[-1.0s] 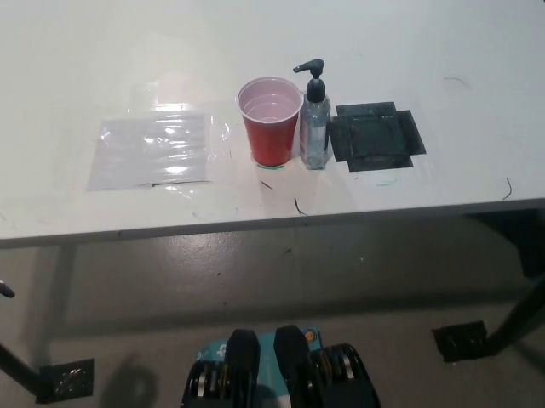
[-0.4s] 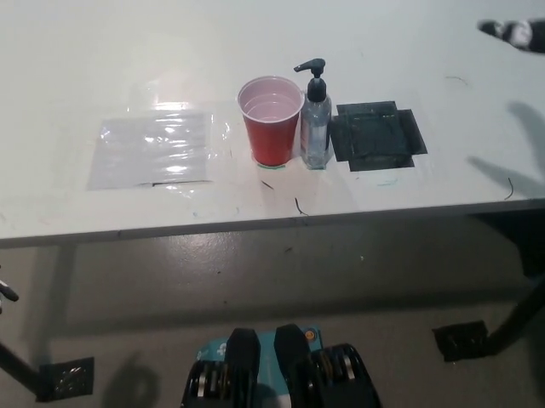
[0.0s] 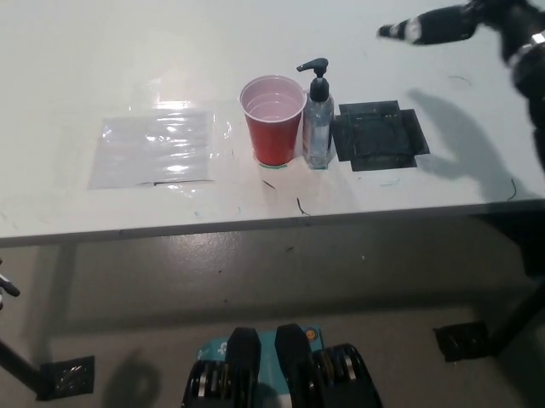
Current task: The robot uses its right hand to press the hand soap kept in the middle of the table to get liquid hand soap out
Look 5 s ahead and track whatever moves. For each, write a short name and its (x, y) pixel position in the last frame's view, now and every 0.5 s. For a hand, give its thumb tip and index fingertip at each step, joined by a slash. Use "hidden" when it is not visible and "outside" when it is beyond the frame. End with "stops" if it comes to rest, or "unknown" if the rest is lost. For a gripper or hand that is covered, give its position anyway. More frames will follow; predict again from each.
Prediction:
left robot hand: (18, 294)/(0, 320) (20, 286)/(0, 311) (14, 281)/(0, 306) (20, 278)/(0, 302) (19, 266)/(0, 290) (17, 264)/(0, 288) (12, 258)/(0, 282) stops
right robot hand: (378, 32)/(400, 0) (322, 111)/(301, 3) (321, 134)/(289, 38) (295, 131)/(250, 40) (289, 142)/(244, 54) (290, 147)/(252, 56) (291, 151)/(255, 59) (284, 154)/(249, 62) stops

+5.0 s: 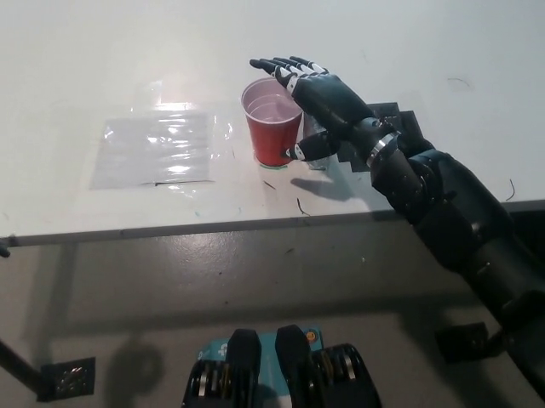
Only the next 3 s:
left robot hand: (9, 255)/(0, 280) (3, 277)/(0, 302) (4, 291)/(0, 316) (4, 300)/(0, 325) (2, 303)/(0, 327) stops
right robot hand: (284, 154)/(250, 62) (296, 139)/(262, 47) (290, 94)/(255, 8) (304, 61)/(284, 0) (359, 47)/(366, 0) (426, 99)/(445, 0) (483, 165)/(522, 50)

